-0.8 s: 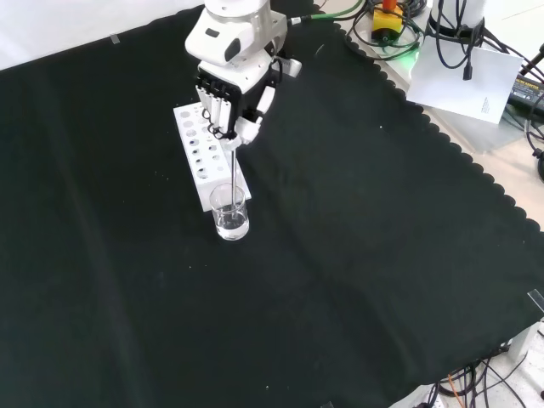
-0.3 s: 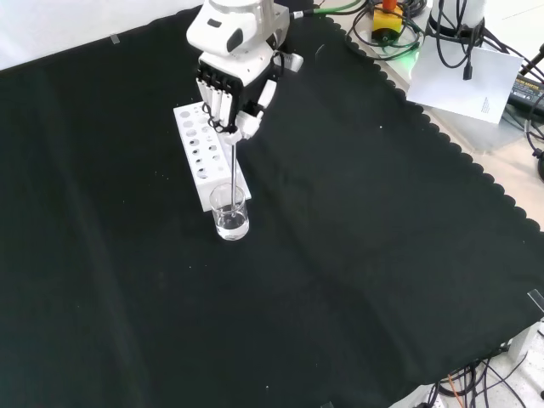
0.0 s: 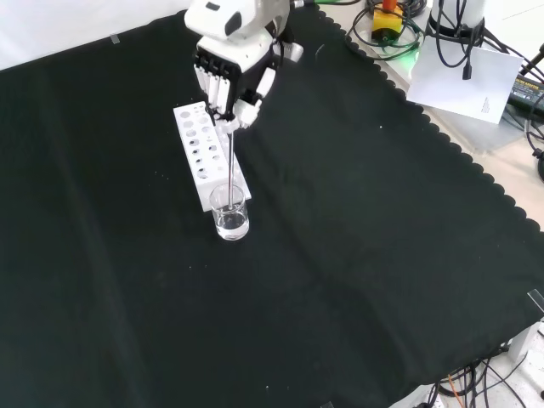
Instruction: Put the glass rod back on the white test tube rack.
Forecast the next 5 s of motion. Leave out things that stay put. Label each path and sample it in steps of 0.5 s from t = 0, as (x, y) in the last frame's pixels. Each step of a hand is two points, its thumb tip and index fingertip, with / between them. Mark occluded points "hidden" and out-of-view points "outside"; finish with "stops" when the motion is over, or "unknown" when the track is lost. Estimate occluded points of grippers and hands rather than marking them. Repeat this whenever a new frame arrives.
glass rod: (231, 157) (225, 127) (206, 94) (187, 76) (179, 66) (186, 68) (190, 71) (188, 74) (186, 77) (186, 83) (187, 94)
white robot hand: (241, 116)/(227, 126) (238, 79)/(224, 88) (218, 48)/(201, 54) (196, 34)/(180, 38) (187, 26)/(171, 30) (194, 29)/(178, 34) (198, 33)/(182, 37) (196, 36)/(180, 40) (194, 40)/(177, 43) (193, 47)/(176, 50) (192, 59)/(176, 63)

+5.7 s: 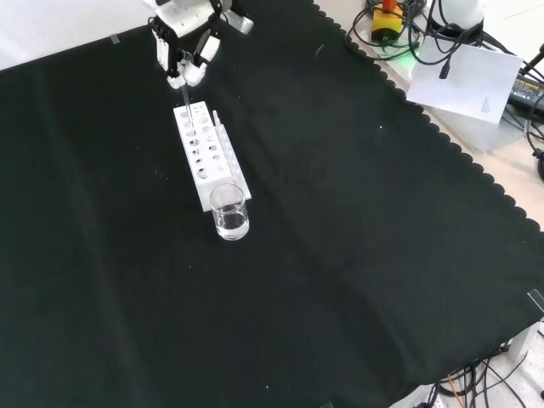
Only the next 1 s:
white robot hand: (191, 76)/(176, 82) (191, 81)/(176, 86) (191, 73)/(162, 78)

